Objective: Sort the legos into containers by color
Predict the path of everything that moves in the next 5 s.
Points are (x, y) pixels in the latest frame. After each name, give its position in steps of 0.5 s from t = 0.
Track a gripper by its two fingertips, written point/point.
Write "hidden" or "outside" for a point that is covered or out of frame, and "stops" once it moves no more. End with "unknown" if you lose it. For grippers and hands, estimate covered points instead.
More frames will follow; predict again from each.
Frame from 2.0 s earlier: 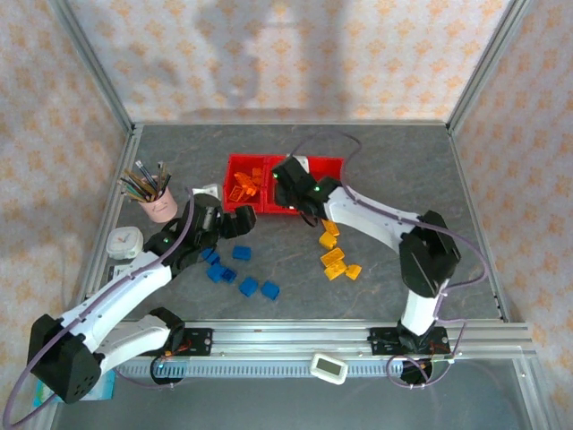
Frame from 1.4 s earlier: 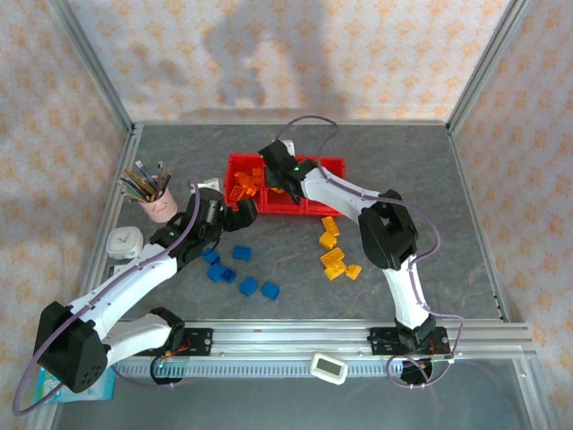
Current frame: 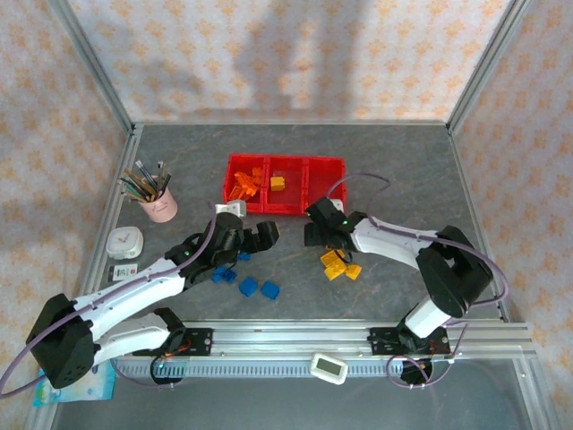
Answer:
robot's left gripper: (247, 233)/(274, 227) (247, 233)/(274, 227) (247, 234)/(274, 228) (246, 233)/(274, 227) (236, 229)/(265, 222) (216, 214)/(245, 203) (219, 212)/(248, 203) (245, 219)/(273, 214) (257, 230)/(284, 225) stops
robot's right gripper: (313, 236)/(339, 236) (308, 242)/(329, 241) (309, 239)/(325, 237) (309, 238)/(322, 236) (301, 224)/(313, 223) (276, 183)/(289, 182) (272, 178)/(291, 177) (311, 211)/(335, 210) (327, 226)/(349, 227) (324, 226)/(340, 225) (328, 225)/(337, 225)

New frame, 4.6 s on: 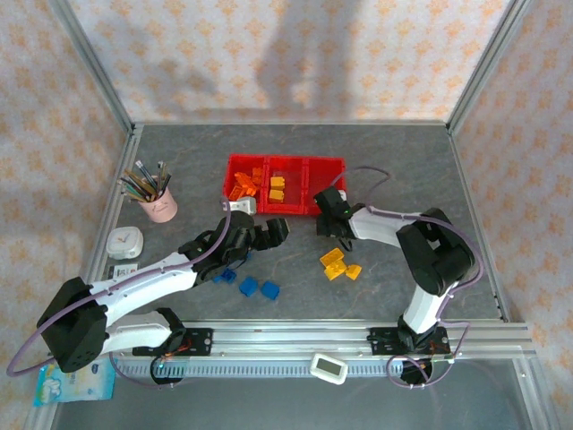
robot's left gripper: (256, 229)/(283, 223) (255, 229)/(282, 224) (240, 221)/(268, 213) (222, 214)/(250, 205) (222, 211)/(250, 203) (236, 215)/(263, 209) (257, 230)/(283, 227) (254, 234)/(281, 229) (254, 233)/(280, 229) (249, 232)/(276, 227) (226, 213)/(254, 205)
robot's right gripper: (324, 225)/(339, 225) (328, 225)/(337, 225) (310, 231)/(319, 230) (278, 187)/(286, 187) (274, 179)/(287, 179) (303, 195)/(321, 195) (325, 241)/(348, 241) (317, 255)/(343, 251) (318, 256)/(338, 252) (311, 243)/(330, 240) (281, 188)/(300, 186)

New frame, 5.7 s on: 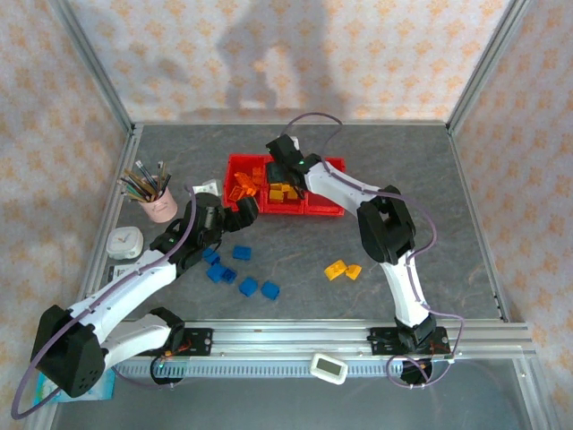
long yellow lego brick: (335, 270) (335, 270) (335, 270) (335, 270) (333, 271) (323, 280) (316, 287) (316, 287) hidden hidden hidden
robot's left gripper: (224, 211)/(252, 203) (227, 210)/(254, 202) (245, 224)/(271, 218) (255, 232)/(281, 225) (252, 233)/(278, 226) (250, 232)/(275, 226) (243, 233)/(269, 226) (237, 236)/(264, 229) (232, 238)/(260, 231) (231, 237)/(258, 230) (213, 231)/(242, 221)
robot's right gripper: (274, 173)/(297, 170) (281, 175)/(308, 172) (311, 224)/(339, 222) (311, 253)/(339, 248) (316, 264)/(342, 259) (308, 275)/(333, 270) (306, 281)/(330, 279) (306, 282)/(330, 280) (309, 286)/(331, 283) (312, 285)/(331, 282) (294, 228)/(314, 227)

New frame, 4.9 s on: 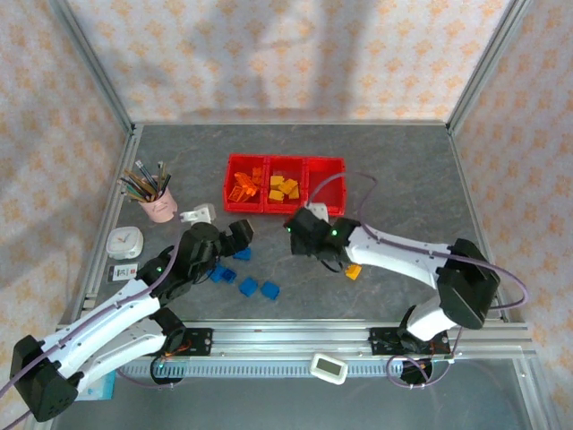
small yellow lego brick: (353, 271) (353, 271) (353, 271) (353, 271) (353, 271) (353, 271) hidden hidden hidden hidden (278, 196)
robot's left gripper: (218, 233)/(246, 224) (206, 224)/(235, 213) (208, 224)/(236, 214) (219, 221)/(246, 213) (248, 235)/(274, 232) (250, 236)/(277, 232) (249, 236)/(276, 232) (247, 236)/(274, 231) (237, 234)/(265, 228) (213, 230)/(241, 220) (212, 230)/(240, 220)
robot's right gripper: (300, 242)/(320, 241) (281, 183)/(300, 182) (273, 173)/(297, 171) (306, 186)/(336, 187) (347, 231)/(377, 240) (344, 260)/(369, 269) (343, 266)/(361, 272) (347, 268)/(358, 271) (328, 240)/(337, 242) (287, 182)/(297, 183) (274, 176)/(291, 177)

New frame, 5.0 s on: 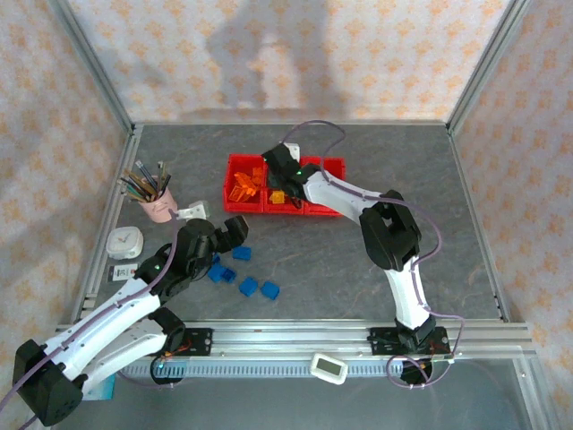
blue lego brick: (242, 253) (242, 253) (242, 253) (242, 253) hidden hidden hidden hidden hidden (324, 183) (325, 182)
robot's left gripper: (212, 230)/(240, 220) (209, 232)/(237, 222) (194, 243)/(221, 229) (179, 246)/(205, 228) (180, 246)/(206, 229) (181, 246)/(207, 229) (187, 244)/(213, 227) (214, 235)/(241, 224) (230, 223)/(257, 214) (231, 217)/(258, 209) (215, 227)/(243, 218)
robot's right gripper: (274, 176)/(291, 177) (275, 200)/(296, 198) (245, 243)/(269, 235) (229, 243)/(255, 238) (239, 249)/(264, 244) (254, 254)/(273, 250) (259, 251)/(273, 248) (306, 193)/(321, 195) (318, 169)/(333, 172) (312, 171)/(332, 173) (285, 220)/(309, 215)

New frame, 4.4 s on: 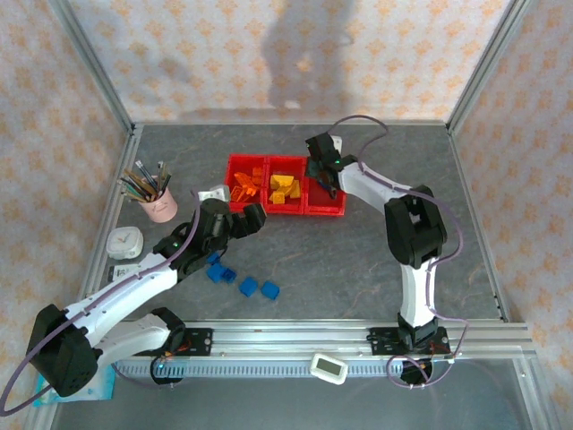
blue lego brick: (269, 289) hidden hidden hidden hidden hidden hidden (322, 194) stops
robot's left gripper: (231, 218)/(259, 209) (218, 222)/(246, 213) (203, 243)/(229, 230) (198, 249)/(224, 234) (199, 250)/(225, 236) (213, 240)/(240, 228) (230, 219)/(257, 209) (231, 213)/(258, 203) (221, 212)/(248, 201) (198, 237)/(225, 223) (187, 248)/(213, 231)
robot's right gripper: (313, 168)/(332, 170) (290, 206)/(314, 204) (272, 276)/(293, 262) (264, 295)/(281, 280) (267, 287)/(274, 281) (289, 229)/(298, 227) (322, 183)/(331, 185) (317, 177)/(332, 179) (291, 191)/(312, 190) (244, 265)/(267, 251) (240, 291)/(257, 275)

